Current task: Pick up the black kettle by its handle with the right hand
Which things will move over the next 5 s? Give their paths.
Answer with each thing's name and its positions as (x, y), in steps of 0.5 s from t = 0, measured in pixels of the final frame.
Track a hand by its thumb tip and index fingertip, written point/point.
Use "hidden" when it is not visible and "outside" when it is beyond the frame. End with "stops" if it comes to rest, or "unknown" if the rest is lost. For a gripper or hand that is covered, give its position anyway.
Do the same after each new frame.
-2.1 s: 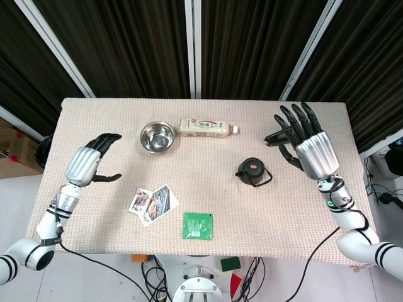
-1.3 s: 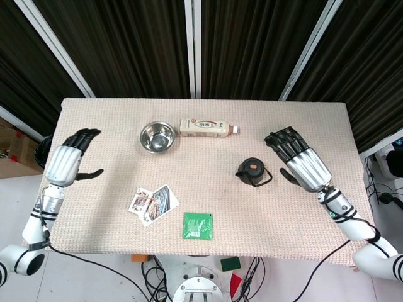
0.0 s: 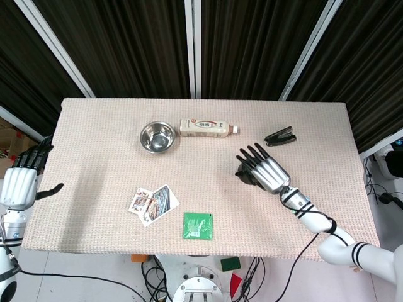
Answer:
left robot hand: (63, 184)/(54, 147) (63, 185)/(54, 147) (64, 185)/(55, 147) (65, 185)/(57, 148) (66, 186)/(58, 148) (65, 186)/(58, 148) (65, 186)/(57, 149) (64, 187)/(56, 150) (65, 187)/(58, 150) (67, 187)/(61, 150) (67, 188)/(62, 150)
right robot hand: (256, 183)/(237, 156) (249, 169)/(230, 142) (248, 160)/(228, 132) (249, 157)/(230, 131) (251, 159)/(233, 133) (250, 161)/(235, 135) (247, 163)/(235, 145) (247, 165)/(239, 158) (248, 165)/(243, 164) (250, 165)/(245, 166) (251, 166)/(247, 169)

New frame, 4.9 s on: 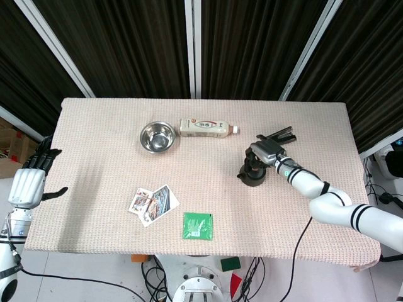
right robot hand: (251, 165)/(247, 169) (251, 167)/(246, 170) (252, 168)/(247, 169) (249, 168)/(246, 166) (248, 168)/(245, 165) (247, 169)/(245, 166) (245, 173)/(244, 167) (244, 175)/(243, 166) (244, 172)/(246, 161) (249, 168)/(253, 155) (253, 166)/(258, 153)

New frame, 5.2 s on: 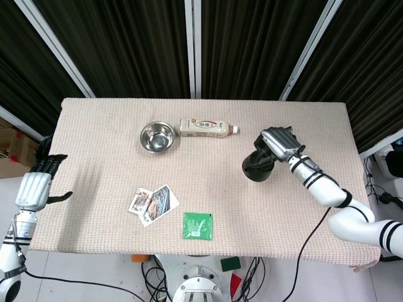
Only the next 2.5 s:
black kettle: (258, 165) (259, 160) (265, 157) (268, 155) (272, 151) (275, 148)
right robot hand: (254, 165)/(259, 152) (258, 159)/(260, 150) (259, 158)/(260, 149) (259, 156)/(260, 147) (260, 155)/(261, 145) (261, 153)/(263, 144)

